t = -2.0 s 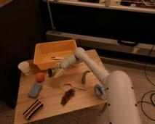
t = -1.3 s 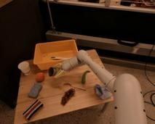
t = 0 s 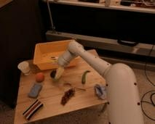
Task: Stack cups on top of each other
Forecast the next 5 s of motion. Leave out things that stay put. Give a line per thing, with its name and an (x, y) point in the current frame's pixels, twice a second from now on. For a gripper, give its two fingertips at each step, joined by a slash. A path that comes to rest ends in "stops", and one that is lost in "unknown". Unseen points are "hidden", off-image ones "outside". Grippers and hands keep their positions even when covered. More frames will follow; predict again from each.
robot's right gripper: (54, 77)/(51, 65) (54, 76)/(50, 65) (56, 75)/(50, 64) (62, 73)/(52, 62) (64, 75)/(53, 63) (71, 78)/(58, 66) (70, 79)/(56, 69) (68, 79)/(53, 71) (67, 79)/(52, 72) (67, 80)/(53, 74) (67, 81)/(53, 75)

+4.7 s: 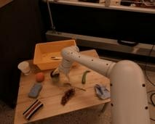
green cup: (55, 76) (55, 76) (53, 76) (48, 74) (42, 68) (35, 62) (29, 56) (24, 55) (22, 57) (22, 58) (23, 59)
robot's right gripper: (67, 81)/(53, 75) (65, 81)/(53, 76) (59, 79)/(55, 78) (51, 75)/(50, 75) (46, 69)/(45, 69) (39, 61)/(38, 61) (33, 57)/(32, 56) (29, 57)/(28, 57) (26, 59)/(25, 58) (26, 60)/(25, 59) (26, 60)/(25, 60)

